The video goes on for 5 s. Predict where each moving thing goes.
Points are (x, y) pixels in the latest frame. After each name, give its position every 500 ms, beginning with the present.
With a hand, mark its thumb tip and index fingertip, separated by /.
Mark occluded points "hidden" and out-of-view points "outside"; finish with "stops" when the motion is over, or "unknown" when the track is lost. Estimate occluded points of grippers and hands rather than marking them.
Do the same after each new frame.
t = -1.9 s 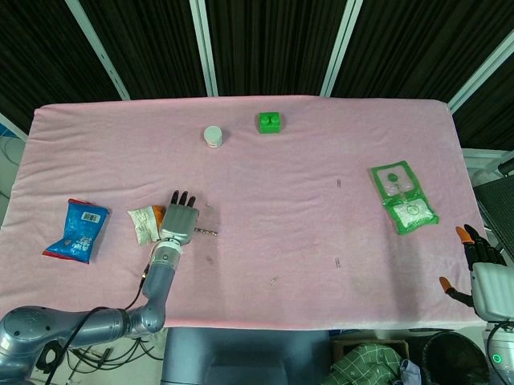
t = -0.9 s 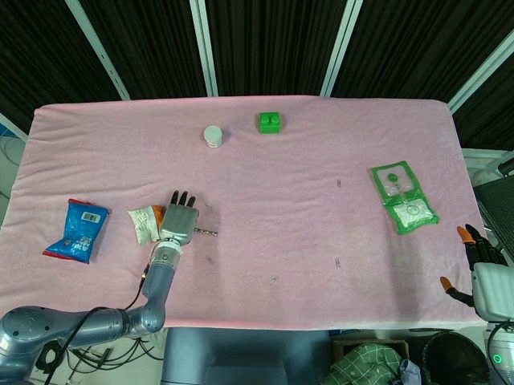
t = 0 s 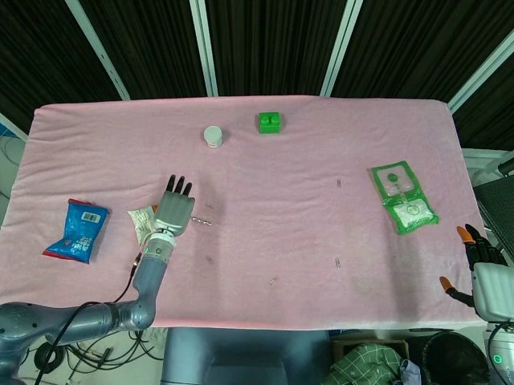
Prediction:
metal magnetic rod: (198, 220) (191, 204) (198, 198) (199, 200) (198, 202) (190, 218) (194, 240) (201, 253) (198, 253) (200, 245) (217, 229)
paper clip: (209, 206) (209, 206) (209, 206) (209, 207) (209, 208) (201, 224) (205, 246) (211, 259) (207, 260) (210, 252) (228, 235)
paper clip: (210, 260) (210, 260) (210, 260) (210, 260) (210, 260) (210, 260) (210, 260) (210, 260) (206, 258) (209, 249) (227, 233)
left robot hand: (186, 219)/(188, 213) (180, 203)/(182, 197) (187, 197)/(189, 192) (188, 199)/(190, 193) (187, 201)/(189, 196) (179, 217)/(182, 211) (183, 237)/(186, 232) (190, 250)/(193, 245) (186, 251)/(190, 245) (189, 244)/(192, 238) (205, 229)/(208, 222)

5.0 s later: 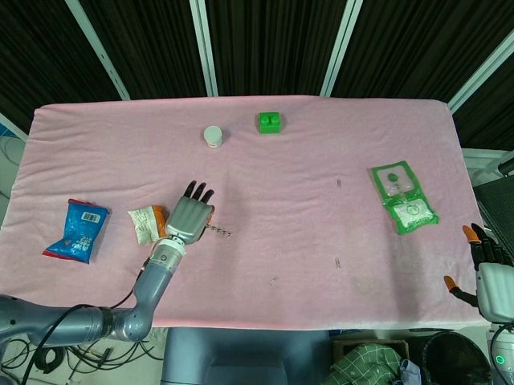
metal magnetic rod: (217, 229) (253, 222) (276, 216) (288, 223) (291, 231) stops
paper clip: (228, 235) (264, 227) (287, 221) (299, 229) (302, 237) stops
paper clip: (227, 233) (263, 225) (286, 219) (298, 227) (301, 233) stops
left robot hand: (205, 229)/(208, 222) (241, 221)/(244, 215) (264, 216)/(268, 210) (277, 223)/(280, 217) (280, 230)/(283, 225) (278, 230)/(280, 225) (246, 208)/(259, 185) (144, 220)/(156, 188) (64, 256)/(66, 222) (33, 277)/(32, 242) (32, 276)/(29, 236)
right robot hand: (446, 277)/(463, 227) (447, 277)/(465, 227) (449, 277)/(468, 226) (452, 276)/(473, 226) (452, 277)/(473, 226) (452, 277)/(473, 226) (448, 278)/(465, 228) (446, 278)/(464, 228) (424, 270)/(438, 220) (382, 255)/(394, 205) (327, 248)/(332, 212)

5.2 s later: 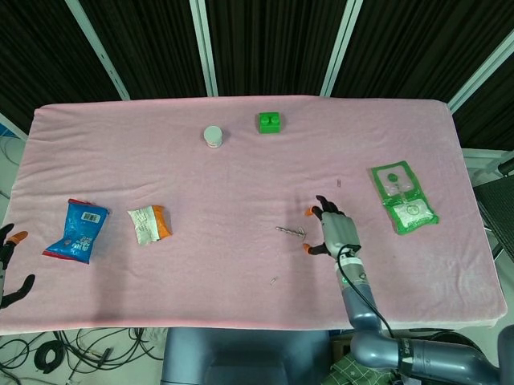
right robot hand: (304, 245)/(307, 214) (279, 235)/(282, 215) (275, 232)/(279, 218) (275, 232)/(280, 221) (276, 233)/(279, 225) (276, 234)/(278, 229) (276, 235)/(278, 230) stops

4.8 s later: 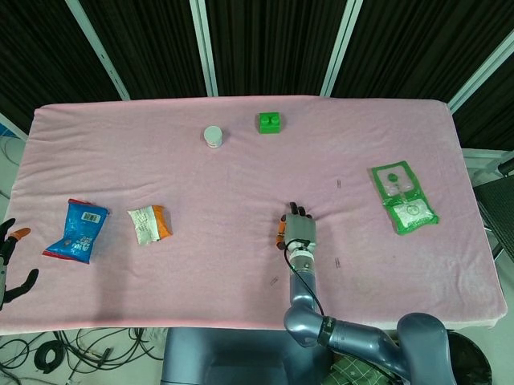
metal magnetic rod: (291, 235) (292, 235) (292, 236) (292, 241) (290, 241) (282, 254) (276, 270) (268, 276) (262, 278) (261, 278) (265, 276)
paper clip: hidden hidden hidden hidden hidden (293, 258) (286, 274) (277, 280) (270, 281) (268, 281) (272, 279)
paper clip: hidden hidden hidden hidden hidden (292, 256) (285, 271) (276, 277) (270, 278) (268, 279) (272, 277)
right robot hand: (279, 237)/(280, 233) (279, 237)/(280, 233) (279, 237)/(281, 233) (279, 242)/(281, 237) (277, 242)/(278, 237) (270, 254)/(271, 249) (265, 269)/(266, 264) (257, 275)/(258, 270) (252, 276)/(252, 271) (251, 277)/(251, 272) (255, 275)/(256, 270)

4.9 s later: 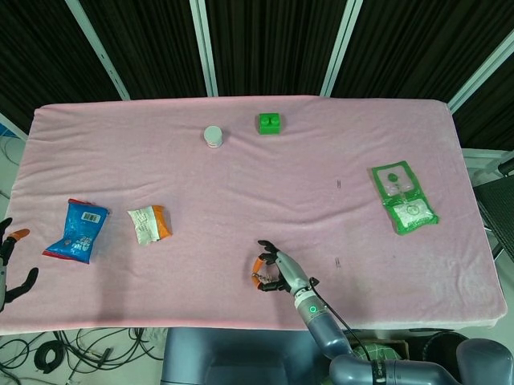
metal magnetic rod: (263, 278) (271, 268) (313, 249) (330, 254) (330, 255) (329, 248) (327, 232) (323, 201) (316, 178) (324, 175) (330, 179)
paper clip: (271, 282) (279, 271) (321, 253) (337, 257) (336, 258) (335, 252) (334, 236) (332, 217) hidden hidden hidden
paper clip: (271, 279) (279, 269) (320, 250) (337, 254) (336, 256) (335, 250) (334, 234) (332, 214) hidden hidden hidden
paper clip: (272, 279) (280, 270) (322, 251) (338, 255) (337, 256) (336, 251) (334, 235) (333, 215) hidden hidden hidden
paper clip: (337, 262) (337, 262) hidden hidden (337, 259) (336, 253) (334, 236) (333, 217) hidden hidden hidden
left robot hand: (35, 269)/(30, 231) (36, 269)/(30, 232) (37, 269)/(31, 232) (39, 270)/(33, 233) (39, 270)/(34, 233) (38, 270)/(33, 233) (34, 269)/(27, 232) (25, 267)/(16, 229) (20, 265)/(10, 228) stops
right robot hand: (253, 278)/(255, 272) (261, 267)/(262, 261) (303, 249)/(304, 244) (322, 252)/(324, 247) (322, 254)/(324, 248) (321, 247)/(322, 242) (319, 230)/(320, 225) (316, 199)/(317, 195) (310, 176)/(312, 172) (318, 173)/(320, 169) (324, 177)/(327, 173)

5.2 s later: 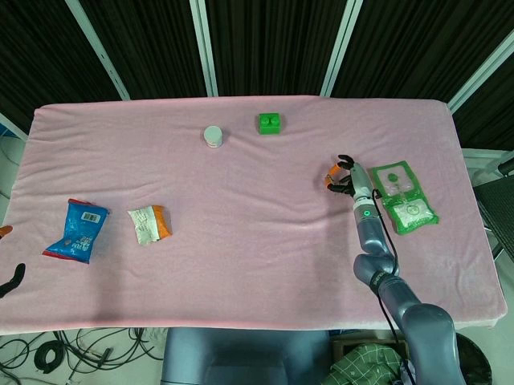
metal magnetic rod: (333, 180) (335, 179) (338, 177) (336, 176) (319, 190) (303, 215) (294, 238) (289, 240) (286, 242) stops
paper clip: hidden hidden hidden hidden hidden (310, 218) (303, 242) hidden hidden hidden (297, 247)
paper clip: hidden hidden hidden hidden hidden (309, 216) (302, 239) hidden hidden hidden (296, 243)
paper clip: hidden hidden hidden hidden hidden (311, 216) (303, 239) hidden hidden hidden (296, 241)
paper clip: hidden hidden hidden hidden hidden (314, 209) hidden hidden hidden hidden (298, 249)
paper clip: (339, 184) (339, 182) hidden hidden hidden (316, 206) hidden hidden hidden hidden (299, 245)
right robot hand: (327, 179)/(329, 174) (329, 177)/(331, 172) (332, 175)/(334, 170) (329, 173)/(331, 168) (312, 187)/(313, 182) (293, 213)/(294, 207) (282, 237)/(283, 232) (275, 242)/(276, 237) (272, 245)/(273, 239) (271, 261)/(265, 214) (305, 241)/(304, 187)

